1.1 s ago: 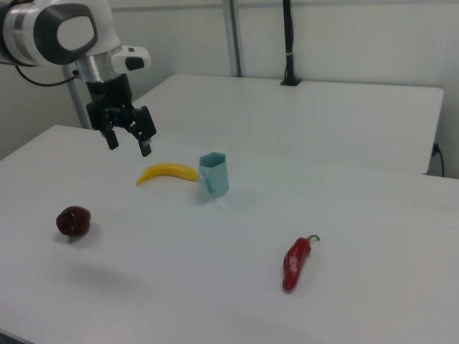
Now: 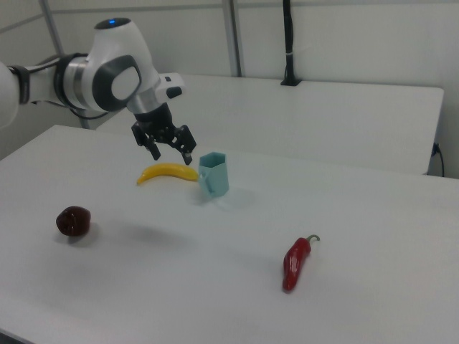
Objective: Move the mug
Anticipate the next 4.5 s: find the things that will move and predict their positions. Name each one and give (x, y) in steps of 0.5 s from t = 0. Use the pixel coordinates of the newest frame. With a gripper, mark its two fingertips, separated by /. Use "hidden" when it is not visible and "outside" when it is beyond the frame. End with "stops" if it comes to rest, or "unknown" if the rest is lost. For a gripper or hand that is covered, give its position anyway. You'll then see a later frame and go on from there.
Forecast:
light blue hexagonal mug: (213, 176) (213, 176) (213, 176) (211, 171) (208, 160) (184, 190) (160, 223) (158, 227) (156, 231) (154, 234)
gripper: (189, 163)/(160, 159) (212, 179)/(185, 175) (215, 188)/(196, 186) (210, 188)/(203, 187) (206, 175)/(199, 174) (175, 194)/(168, 193) (152, 237)/(144, 235) (150, 249)/(134, 244) (150, 218)/(120, 212) (139, 147)/(107, 143)

